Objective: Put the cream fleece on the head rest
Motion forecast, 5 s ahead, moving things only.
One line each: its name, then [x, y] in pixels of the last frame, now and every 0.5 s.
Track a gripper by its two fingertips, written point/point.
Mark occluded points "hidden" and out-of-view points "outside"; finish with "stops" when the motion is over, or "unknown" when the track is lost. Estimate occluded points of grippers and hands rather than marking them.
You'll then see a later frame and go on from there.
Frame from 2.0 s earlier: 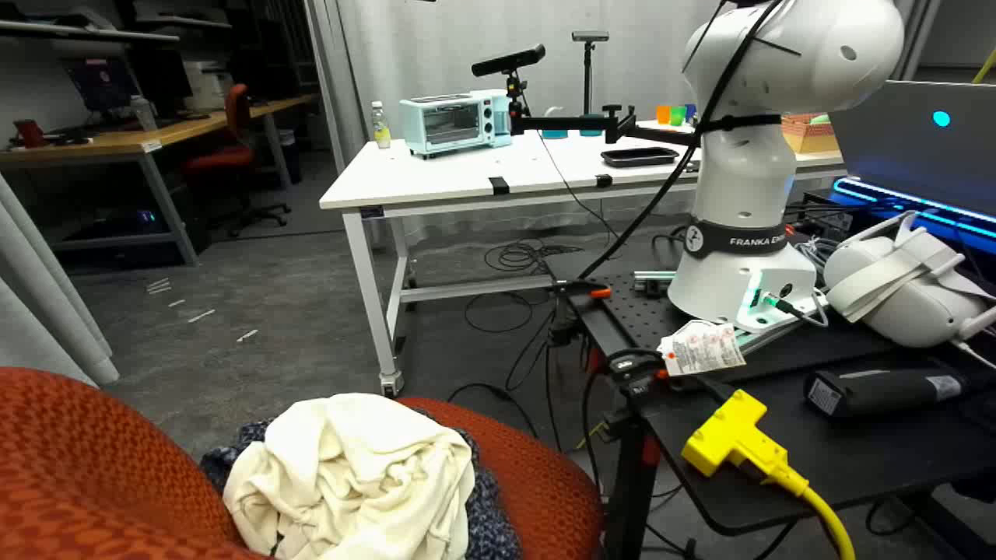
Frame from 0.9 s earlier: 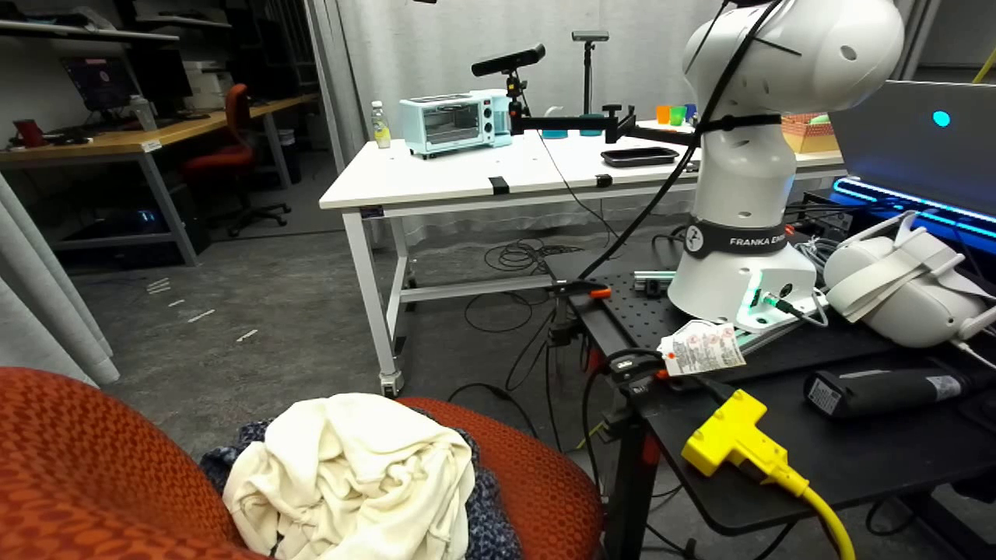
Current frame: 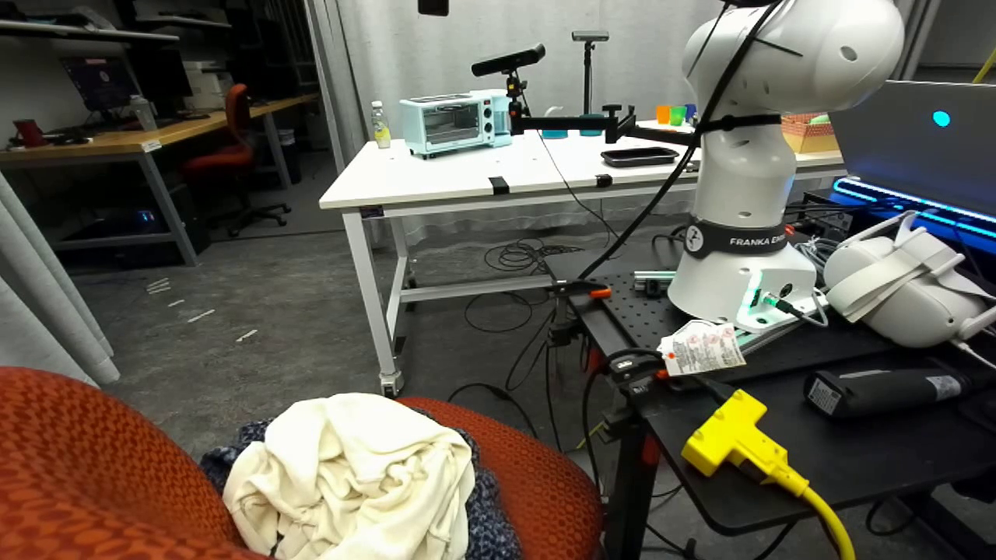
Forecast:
gripper: [437, 11]/[436, 11] [454, 17]/[457, 17] [436, 33]/[436, 38] [392, 129]/[383, 152] [383, 194]/[370, 229] [393, 223]/[383, 262] [390, 311]/[376, 358] [360, 375]/[335, 429] [366, 378]/[343, 431] [361, 387]/[337, 440] [349, 415]/[321, 469]

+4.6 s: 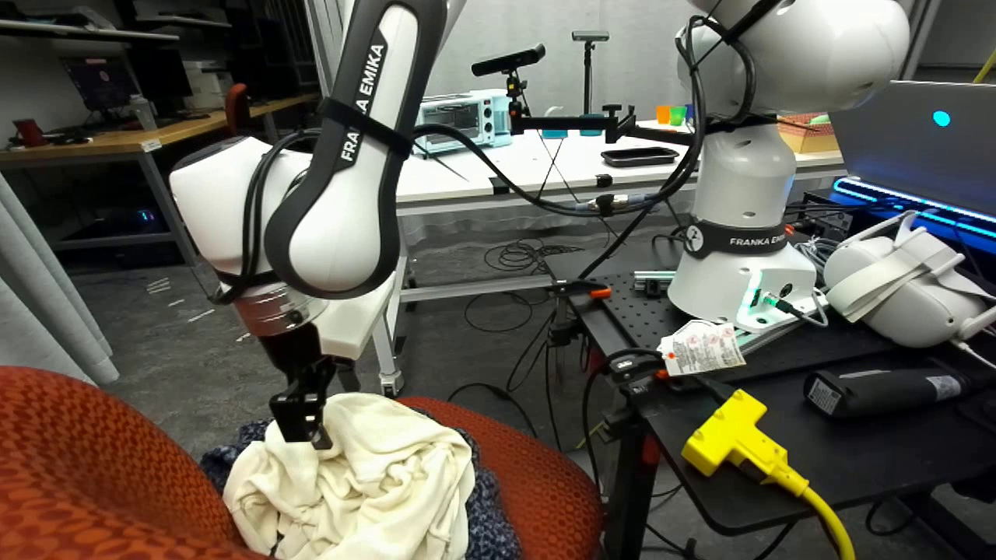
cream fleece: [352, 484] [349, 482] [346, 481] [339, 476] [267, 428] [195, 380] [182, 422] [201, 457] [212, 473] [214, 480] [212, 483]
gripper: [353, 390]/[327, 443] [357, 423]/[331, 475] [354, 442]/[344, 462] [304, 399]/[301, 403] [208, 276]/[203, 280] outside outside outside stops

